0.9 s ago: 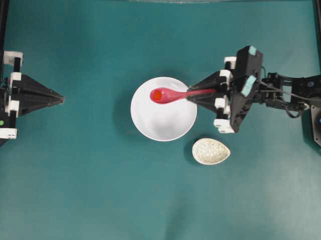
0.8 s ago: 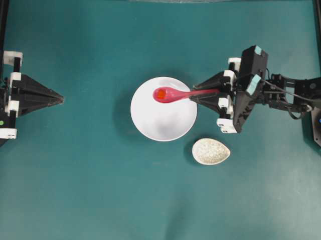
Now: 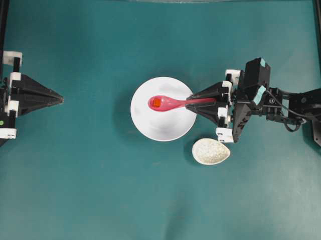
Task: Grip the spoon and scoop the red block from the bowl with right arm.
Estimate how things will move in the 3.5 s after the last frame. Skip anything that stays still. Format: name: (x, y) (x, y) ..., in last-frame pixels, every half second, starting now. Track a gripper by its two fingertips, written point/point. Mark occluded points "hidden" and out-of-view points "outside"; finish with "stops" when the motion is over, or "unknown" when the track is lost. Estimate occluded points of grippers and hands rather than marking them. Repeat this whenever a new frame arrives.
pink-red spoon: (174, 103) (176, 102) (178, 95) (176, 94) (174, 93) (172, 92) (172, 90) (173, 89)
small red block: (156, 103) (159, 103) (159, 96) (156, 95) (154, 94) (152, 92) (152, 90) (152, 89)
right gripper: (187, 98)/(186, 106) (190, 96)/(189, 105) (193, 89)/(193, 99) (192, 87)/(190, 98) (190, 85)/(188, 96) (189, 84)/(187, 95) (188, 83)/(187, 93) (188, 82)/(187, 92)

